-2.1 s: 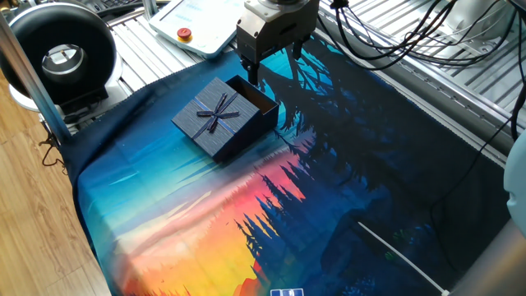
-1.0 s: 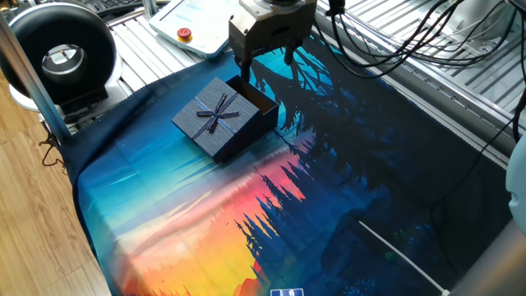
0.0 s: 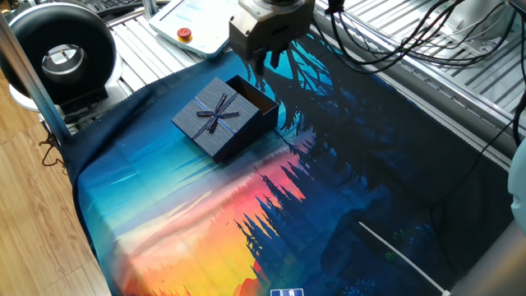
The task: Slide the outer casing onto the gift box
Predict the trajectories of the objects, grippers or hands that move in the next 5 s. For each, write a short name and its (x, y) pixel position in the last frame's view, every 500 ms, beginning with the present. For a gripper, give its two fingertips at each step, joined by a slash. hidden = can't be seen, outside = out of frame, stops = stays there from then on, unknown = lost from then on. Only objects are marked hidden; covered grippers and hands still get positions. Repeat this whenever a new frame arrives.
gripper: (265, 69)/(268, 68) (269, 73)/(271, 71) (262, 78)/(264, 76) (263, 76)/(263, 74) (264, 75)/(265, 73) (262, 76)/(263, 74) (267, 75)/(268, 73) (264, 78)/(265, 76) (262, 79)/(262, 77) (263, 82)/(263, 80) (268, 81)/(269, 79)

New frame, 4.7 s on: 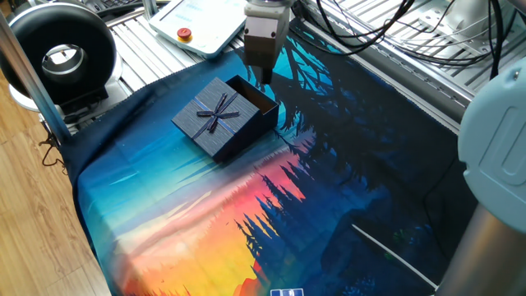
gripper: (264, 82)/(265, 80) (268, 78)/(269, 76) (257, 69)/(258, 67) (233, 70)/(234, 67) (209, 72)/(210, 70) (186, 76)/(187, 73) (161, 83)/(163, 81) (156, 91)/(158, 88) (151, 94)/(153, 92) (151, 95)/(153, 93) (163, 94)/(166, 91)

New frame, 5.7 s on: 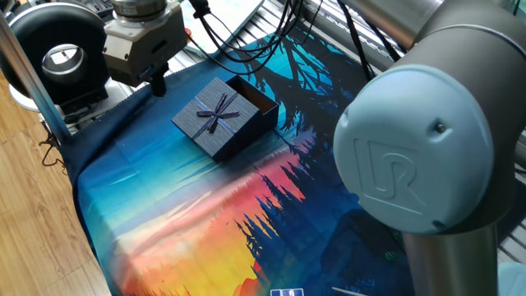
gripper: (158, 94)/(161, 92) (155, 91)/(157, 89) (157, 90)/(160, 88) (162, 97)/(165, 95) (149, 105)/(152, 103) (148, 105)/(151, 103) (147, 112)/(149, 110) (151, 121)/(154, 119) (156, 133)/(158, 131) (157, 143)/(159, 141) (165, 149)/(168, 147)

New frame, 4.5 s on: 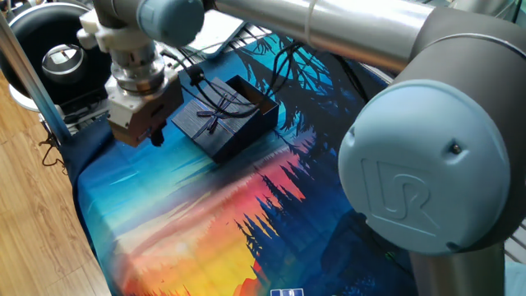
gripper: (157, 143)/(159, 141) (165, 149)/(167, 147) (165, 144)/(168, 143) (160, 140)/(163, 140) (168, 145)/(171, 145) (174, 150)/(177, 150) (177, 152)/(180, 152) (178, 151)/(181, 151) (182, 153)/(185, 153) stops

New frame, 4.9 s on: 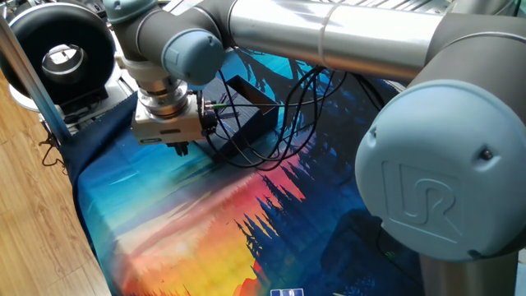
dark blue outer casing with ribbon bow: (215, 119) (215, 119) (216, 118) (219, 117) (223, 114) (227, 111) (231, 109) (234, 107) (238, 104) (242, 102) (245, 100)
dark gift box base: (236, 116) (236, 116) (236, 116) (236, 116) (236, 116) (236, 116) (236, 116) (237, 115) (239, 113) (243, 110) (246, 108)
gripper: (183, 154)/(186, 153) (185, 154)/(189, 154) (187, 150)/(191, 150) (189, 147)/(192, 147) (192, 143)/(195, 143) (196, 138)/(199, 138) (200, 134)/(203, 134) (203, 131)/(206, 130) (207, 128)/(210, 127) (210, 124)/(214, 124) (215, 120)/(218, 120)

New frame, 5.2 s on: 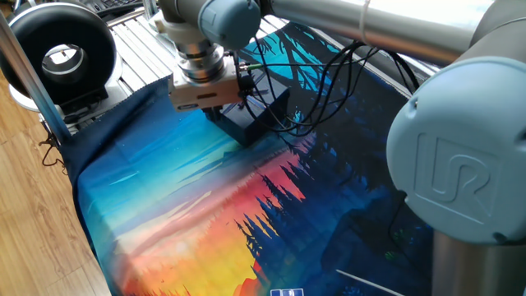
gripper: (217, 119)/(220, 118) (218, 116)/(221, 115) (219, 110)/(222, 109) (222, 105)/(225, 104) (227, 101)/(230, 100) (211, 111)/(214, 111) (197, 124)/(200, 124) (187, 138)/(190, 138) (193, 142)/(196, 142) (202, 137)/(205, 137) (208, 131)/(211, 130)

